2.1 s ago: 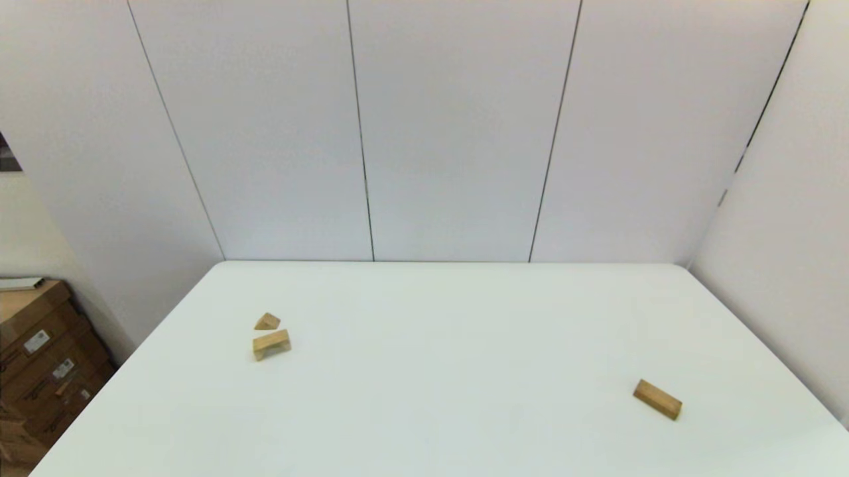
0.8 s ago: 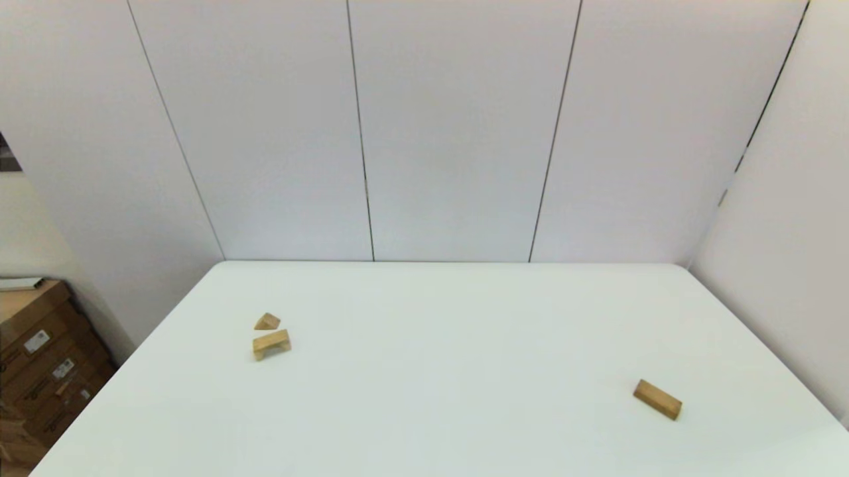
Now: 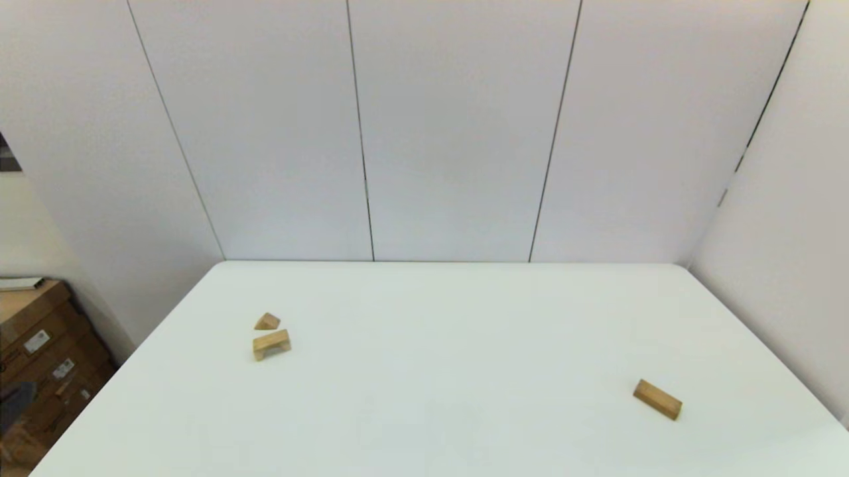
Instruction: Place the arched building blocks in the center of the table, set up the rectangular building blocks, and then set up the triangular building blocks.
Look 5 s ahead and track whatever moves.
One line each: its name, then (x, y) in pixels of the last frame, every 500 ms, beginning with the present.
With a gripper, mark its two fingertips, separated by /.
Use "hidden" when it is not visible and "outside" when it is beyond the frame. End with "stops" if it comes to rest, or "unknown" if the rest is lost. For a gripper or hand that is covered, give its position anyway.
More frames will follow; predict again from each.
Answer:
robot's left gripper: outside/(32, 389) (17, 341)/(111, 353) (90, 316)/(159, 343) (172, 309)/(223, 331) (220, 300)/(260, 324) (235, 303)/(270, 328) (237, 312)/(260, 345) (246, 320)/(264, 356) (258, 330)/(275, 367) stops

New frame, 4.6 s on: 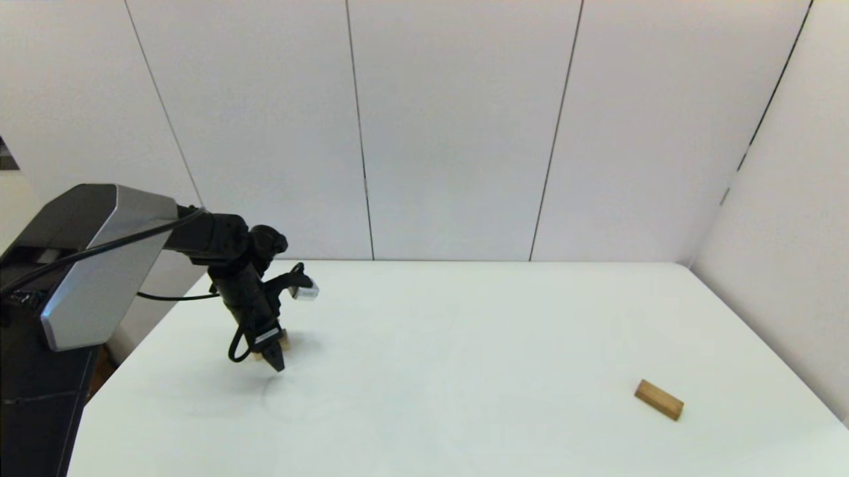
arched wooden block: (272, 344) (272, 344) (272, 344) (273, 348) (284, 341) (311, 324) (363, 332) (415, 357) (439, 378) (445, 393) (439, 395)
robot's left gripper: (264, 332)/(281, 368) (265, 334)/(281, 370) (267, 334)/(284, 369) (272, 344)/(280, 361) (274, 345)/(279, 354) (307, 319)/(311, 329) (364, 323)/(367, 335) (420, 352)/(422, 367) (439, 372)/(440, 387) (443, 385)/(445, 401) (440, 388)/(441, 404)

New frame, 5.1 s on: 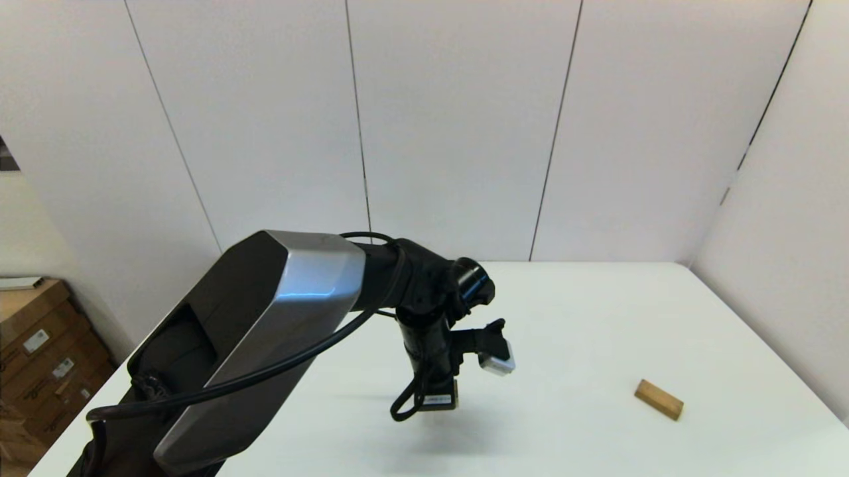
robot's left gripper: (438, 388)/(439, 404) (436, 390)/(436, 406) (436, 394)/(436, 410) (443, 388)/(444, 404) (445, 390)/(446, 406) (444, 391)/(445, 407) (443, 392)/(444, 407) (441, 394)/(441, 410) (440, 394)/(440, 410) (440, 381)/(440, 418) (437, 342)/(442, 393)

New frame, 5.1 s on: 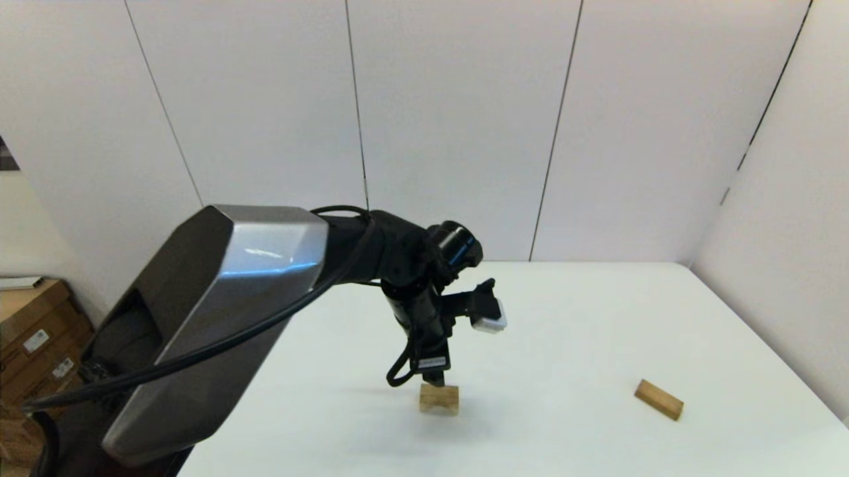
robot's left gripper: (434, 334)/(440, 385) (380, 257)/(406, 312) (151, 180)/(216, 238) outside outside outside outside outside stops

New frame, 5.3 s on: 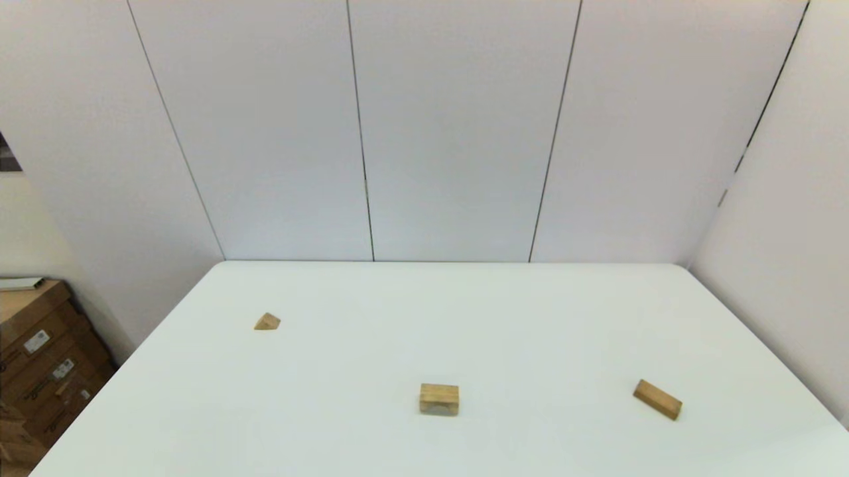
robot's right gripper: outside outside (823, 356)/outside (693, 291)/(766, 289) (672, 352)/(722, 332) (664, 392)/(693, 360) (662, 414)/(682, 377) (656, 420)/(672, 381) (646, 420)/(660, 380) (645, 416)/(661, 377) (643, 412)/(658, 375)

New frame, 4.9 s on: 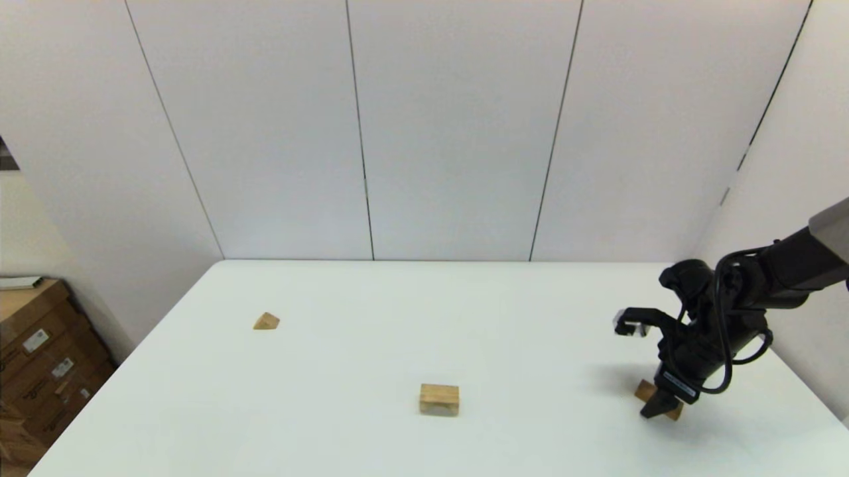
rectangular wooden block: (658, 400) (660, 398) (667, 391) (689, 376) (724, 386) (689, 389) (589, 370) (520, 368) (476, 378) (459, 379) (456, 383)
robot's right gripper: (643, 413)/(659, 375) (647, 403)/(655, 383) (653, 393)/(657, 385) (674, 375)/(677, 366) (710, 386)/(710, 371) (683, 399)/(679, 381) (577, 376)/(574, 362) (502, 365)/(501, 353) (468, 387)/(467, 373) (455, 386)/(454, 373) (445, 393)/(445, 380)

